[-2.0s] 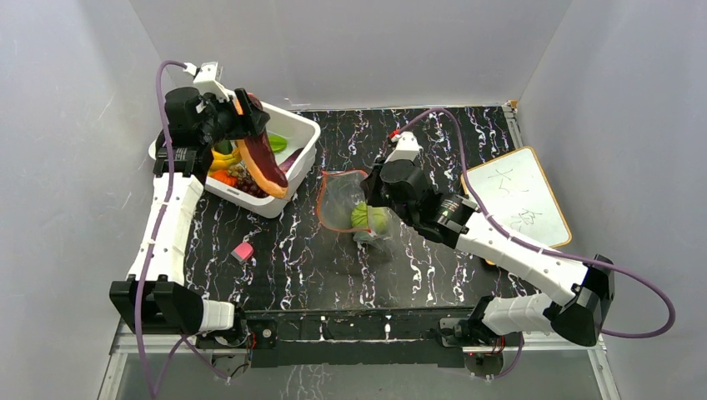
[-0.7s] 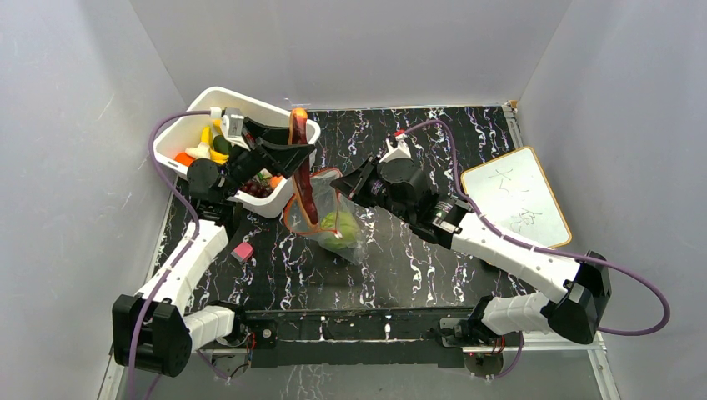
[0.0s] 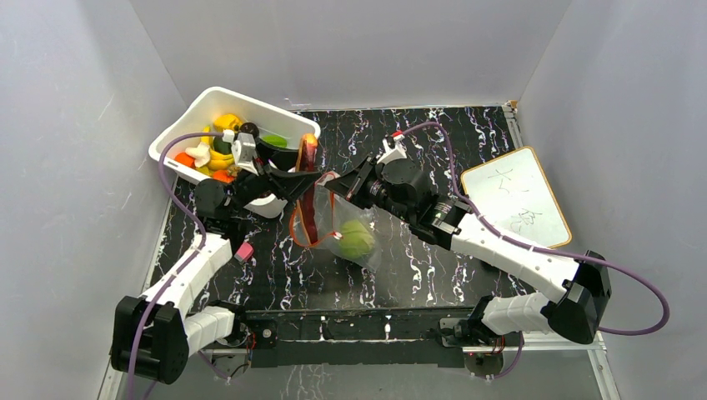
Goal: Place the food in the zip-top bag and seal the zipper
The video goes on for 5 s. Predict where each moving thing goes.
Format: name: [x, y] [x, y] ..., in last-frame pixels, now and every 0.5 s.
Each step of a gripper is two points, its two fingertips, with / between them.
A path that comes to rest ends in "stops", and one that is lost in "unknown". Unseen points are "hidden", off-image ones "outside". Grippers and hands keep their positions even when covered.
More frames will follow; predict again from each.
clear zip-top bag with orange zipper: [336, 224] [326, 221] [326, 222] [332, 215] [336, 211] [342, 208] [339, 210] [334, 209] [335, 206] [334, 204] [339, 202]
dark red meat slab with orange rind: [308, 189] [306, 193] [304, 197] [311, 202] [319, 199] [325, 195] [330, 197] [339, 197] [343, 202] [338, 209] [343, 201]
green cabbage: [355, 239] [333, 235] [335, 238] [346, 228] [350, 224] [356, 220] [350, 225] [332, 229] [337, 226] [335, 225] [345, 223]
robot's left gripper: [312, 155]/[321, 171] [313, 153]/[321, 174] [307, 161]/[319, 188] [307, 169]/[321, 199] [292, 155]/[311, 176] [295, 189]/[309, 194] [311, 197]/[311, 197] [316, 185]/[316, 185] [315, 178]/[315, 178] [326, 181]/[326, 181] [326, 181]/[326, 181]
robot's right gripper: [327, 184]/[327, 184] [322, 186]/[322, 186] [322, 181]/[322, 181] [323, 181]/[323, 181] [333, 174]/[333, 174] [337, 171]/[337, 171] [342, 174]/[342, 174] [361, 188]/[361, 188] [361, 189]/[361, 189] [346, 193]/[346, 193] [362, 172]/[362, 172]

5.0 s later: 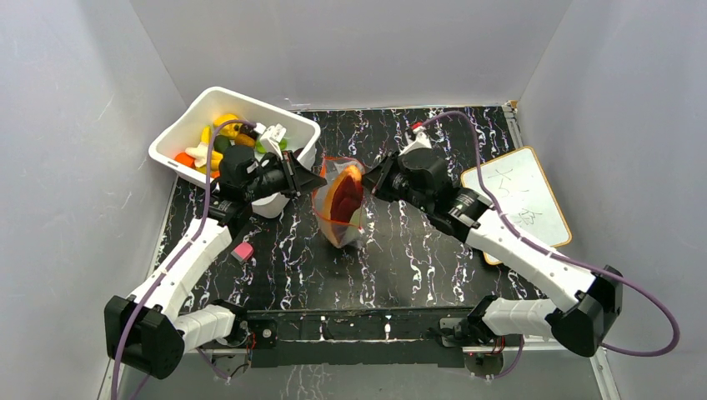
robot's right gripper: [358, 180]/[358, 180] [371, 182]/[371, 182] [371, 176]/[371, 176] [374, 180]/[376, 180] [373, 170]/[383, 169] [359, 182]/[371, 179] [354, 184]/[368, 180] [357, 182]/[371, 179] [362, 185]/[377, 183] stops

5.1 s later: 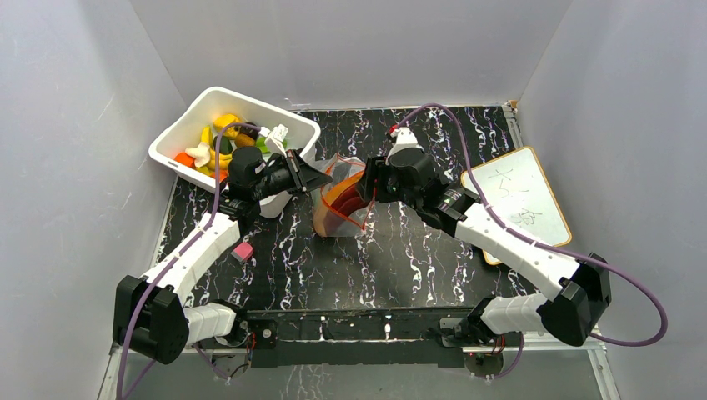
clear zip-top bag with orange zipper: [341, 199] [339, 201] [336, 206] [334, 213] [333, 220] [335, 217] [346, 203] [360, 195] [378, 190] [374, 195] [375, 195]
dark red meat slab with orange rind: [340, 202] [337, 202] [333, 203] [331, 211] [342, 221] [343, 219] [348, 207] [360, 196] [375, 187] stops
green cabbage: [341, 215] [338, 217] [332, 220] [325, 231] [331, 248] [332, 246] [346, 228] [374, 218] [398, 211] [387, 222] [388, 222]
robot's left gripper: [333, 178]/[333, 178] [333, 178]/[333, 178] [335, 179]/[335, 179] [342, 185]/[342, 185] [342, 184]/[342, 184] [341, 183]/[341, 183] [340, 182]/[340, 182] [336, 164]/[336, 164] [336, 168]/[342, 167] [311, 150]/[337, 152] [248, 141]/[276, 136]
robot's right gripper: [358, 185]/[373, 184] [353, 191]/[362, 189] [348, 183]/[352, 182] [350, 179]/[354, 179] [351, 179]/[365, 177] [371, 178]/[386, 176] [378, 186]/[378, 186] [383, 166]/[383, 166] [381, 170]/[381, 170] [389, 169]/[389, 169] [390, 171]/[390, 171]

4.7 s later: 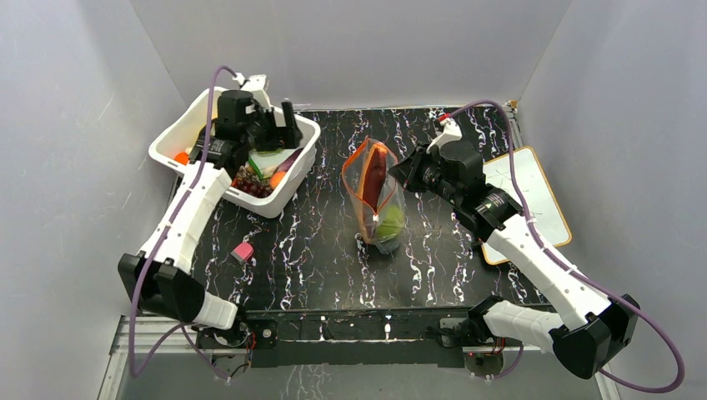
dark red meat slab with orange rind: [373, 188] [373, 190] [377, 188] [374, 184] [374, 183] [376, 182] [378, 184] [378, 189] [369, 193] [361, 194] [357, 193]
green cabbage: [387, 222] [388, 222] [396, 216] [394, 210] [393, 211] [395, 208] [396, 212] [398, 218] [391, 221] [382, 222] [377, 221]
small orange-brown fruit: hidden hidden [245, 141] [246, 143] [247, 145] [249, 148] [250, 141] [257, 138] [283, 145] [319, 152] [340, 169]
robot's left gripper: [269, 136]/[300, 135] [229, 146]/[251, 139] [228, 146]/[249, 139] [232, 136]/[253, 131] [236, 141]/[255, 137] [241, 142]/[255, 139] [240, 134]/[253, 131] [250, 136]/[262, 131] [277, 133]/[285, 129] [323, 142]/[330, 141] [341, 166]/[350, 166]
robot's right gripper: [391, 169]/[391, 169] [389, 172]/[389, 172] [394, 168]/[394, 168] [391, 163]/[391, 163] [391, 161]/[391, 161] [392, 161]/[392, 161] [396, 161]/[396, 161] [391, 172]/[391, 172] [377, 169]/[377, 169] [371, 173]/[371, 173] [369, 169]/[369, 169]

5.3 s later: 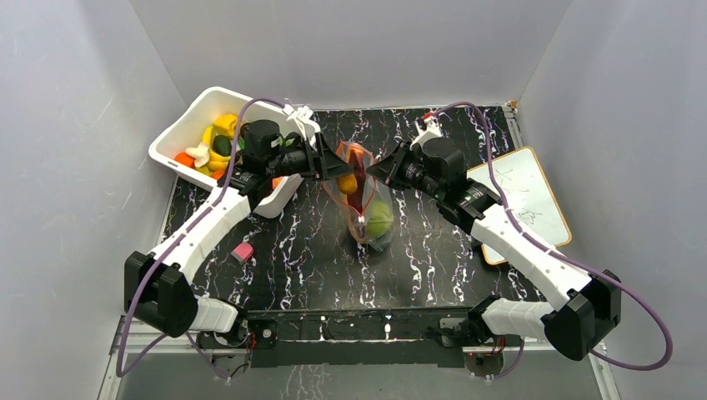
dark red meat slab with orange rind: [357, 191] [360, 189] [360, 186] [360, 183] [369, 184] [358, 184] [367, 195] [365, 194] [358, 187] stops
green cabbage: [376, 219] [380, 219] [376, 215] [371, 210] [386, 209] [361, 212] [383, 223] [383, 222] [376, 212] [378, 210] [376, 205]
small orange-brown fruit: [347, 183] [346, 197] [348, 201] [351, 204] [365, 212] [347, 219] [360, 225] [359, 222] [353, 216] [354, 212] [355, 210]
robot's left gripper: [341, 169]/[353, 169] [333, 172]/[350, 173] [320, 169]/[338, 171] [335, 177]/[335, 177] [347, 167]/[347, 167] [344, 173]/[344, 173] [331, 166]/[345, 167] [298, 139]/[328, 142] [247, 143]/[272, 139] [226, 143]/[250, 141] [224, 144]/[244, 142]

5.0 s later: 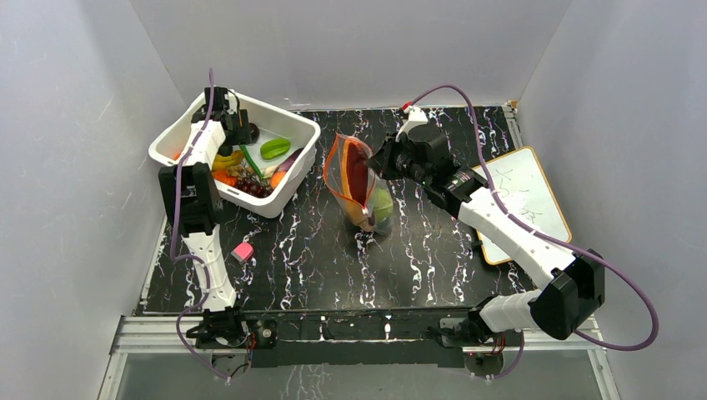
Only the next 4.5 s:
yellow banana bunch: [224, 159] [225, 161] [226, 162] [227, 164] [232, 165] [237, 160] [243, 151] [239, 156] [238, 163] [236, 162]
robot's left gripper: [228, 145]/[246, 143] [234, 152]/[248, 151] [237, 156]/[246, 155] [244, 155]/[247, 154] [252, 149]/[254, 148] [256, 138]/[258, 138] [264, 123]/[265, 123] [253, 137]/[254, 137] [247, 137]/[263, 138] [260, 134]/[277, 147]

